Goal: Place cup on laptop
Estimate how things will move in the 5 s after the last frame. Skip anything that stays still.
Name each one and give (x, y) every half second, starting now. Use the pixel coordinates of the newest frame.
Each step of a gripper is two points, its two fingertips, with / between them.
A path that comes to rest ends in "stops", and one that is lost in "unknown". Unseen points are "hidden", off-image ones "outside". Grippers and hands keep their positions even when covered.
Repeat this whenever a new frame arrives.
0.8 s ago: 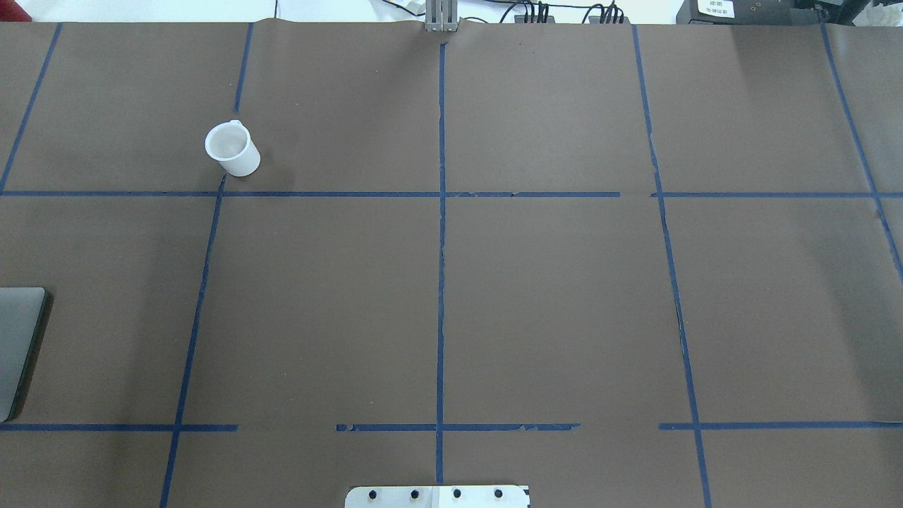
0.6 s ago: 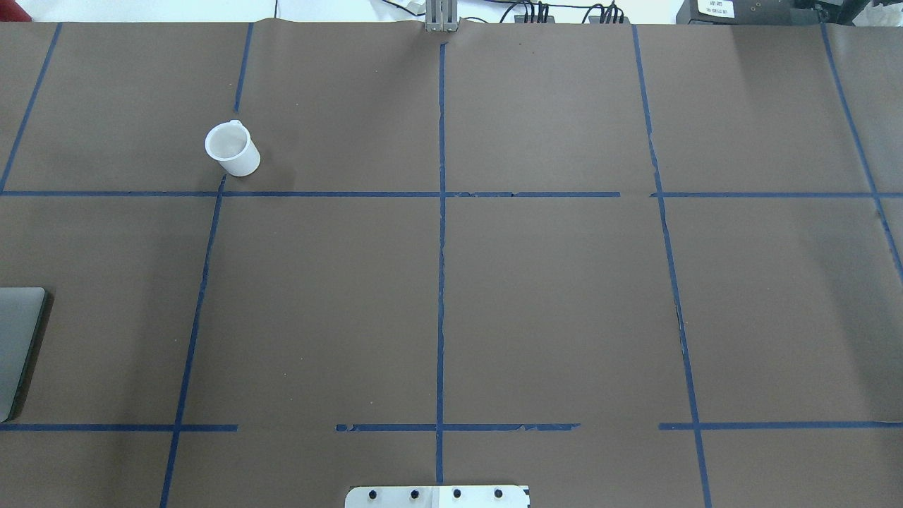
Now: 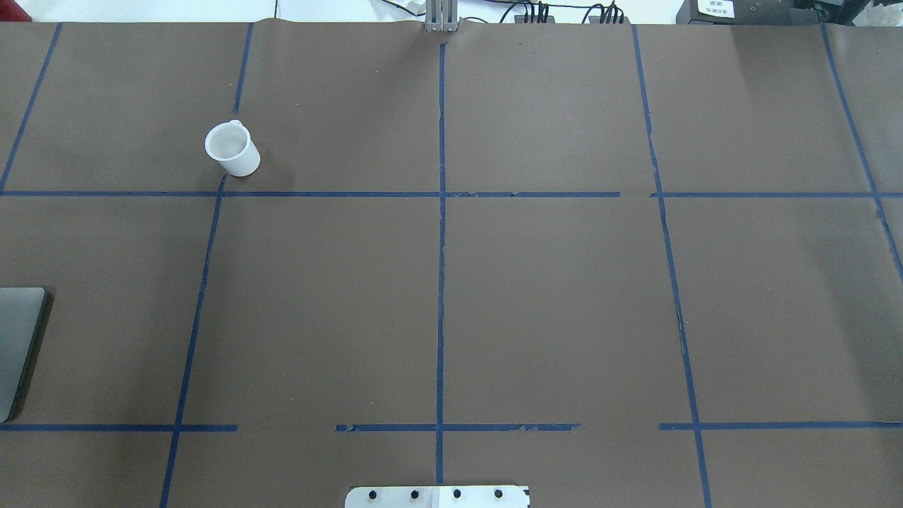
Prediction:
white cup: (233, 148) (233, 148) (233, 148) (233, 148) (233, 148) (235, 150) (221, 138) (197, 118) (140, 106) hidden hidden
robot's left gripper: outside outside outside/(50, 83) (153, 76)/(206, 74) (210, 116)/(257, 114) (223, 142)/(268, 142) (243, 145)/(254, 145) (231, 114)/(240, 113) (137, 90)/(147, 90) outside outside

